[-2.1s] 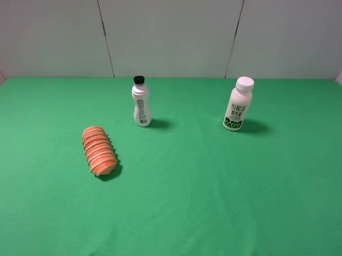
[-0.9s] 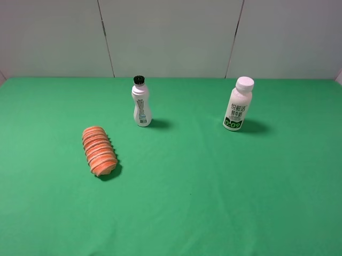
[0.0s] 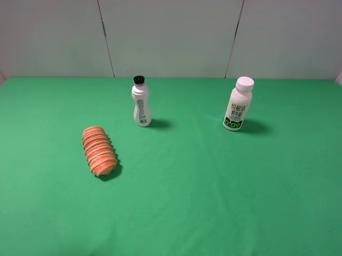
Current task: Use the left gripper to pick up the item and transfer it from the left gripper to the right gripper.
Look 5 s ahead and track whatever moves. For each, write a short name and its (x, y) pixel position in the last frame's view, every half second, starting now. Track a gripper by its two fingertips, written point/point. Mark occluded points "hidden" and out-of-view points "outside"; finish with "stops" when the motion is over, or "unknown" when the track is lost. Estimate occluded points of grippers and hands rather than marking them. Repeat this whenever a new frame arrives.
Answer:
orange ridged bread roll: (99, 151) (99, 151) (99, 151) (99, 151) (101, 150) (102, 148) (102, 149) (101, 148) (93, 140) (77, 126) (65, 113)
left gripper: outside outside (27, 159)/(82, 144) (60, 174)/(109, 158) (74, 176)/(116, 161) (84, 174)/(118, 161) (96, 168)/(109, 163) (96, 166)/(107, 162) (86, 158)/(98, 154) (64, 146)/(78, 144) (47, 132)/(60, 134)

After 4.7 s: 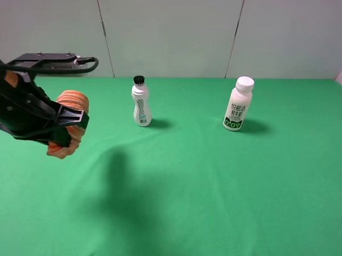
orange ridged bread roll: (68, 124) (63, 104) (70, 89) (90, 83) (110, 76) (135, 81) (169, 102) (186, 97) (203, 92) (203, 91) (204, 89)
left gripper: (53, 143)/(68, 143) (42, 123)/(53, 126) (49, 107)/(60, 112) (67, 101)/(77, 107) (84, 94)/(95, 102) (110, 95)/(119, 103) (139, 113)/(146, 123) (156, 106)/(163, 118) (173, 99)/(180, 113) stops
right gripper: outside outside outside outside (255, 60)/(285, 67) (247, 60)/(274, 67) (245, 59)/(270, 67) (230, 71)/(254, 78) (214, 83)/(238, 88) (211, 89)/(226, 91) (213, 88)/(223, 89)

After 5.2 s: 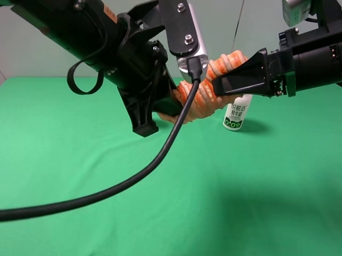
orange ridged bread roll: (205, 89) (205, 93) (205, 93) (204, 95) (203, 97) (204, 99) (206, 97) (207, 96) (230, 125) (253, 129) (248, 155)
left gripper: (175, 97)/(182, 110) (176, 73)/(191, 125) (168, 63)/(189, 117) (88, 71)/(118, 125) (8, 79)/(48, 132) outside outside outside outside outside outside
right gripper: (214, 87)/(222, 89) (214, 89)/(222, 90) (214, 89)/(222, 90) (214, 90)/(222, 91) (214, 91)/(222, 92) (215, 94)/(223, 95) (216, 92)/(224, 93) (217, 90)/(226, 91) (237, 120)/(246, 120) (257, 126)/(266, 126) (251, 149)/(261, 147)

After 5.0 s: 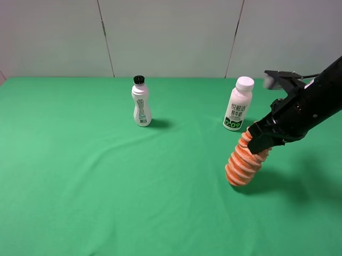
orange ridged bread roll: (248, 155) (254, 162) (247, 164) (251, 177) stops
right gripper: (251, 149)/(261, 147) (260, 155)/(272, 153) (253, 155)/(275, 157) (250, 155)/(283, 156) (261, 131)/(299, 130) (294, 109)/(323, 107) (333, 106)/(341, 104) outside outside outside outside

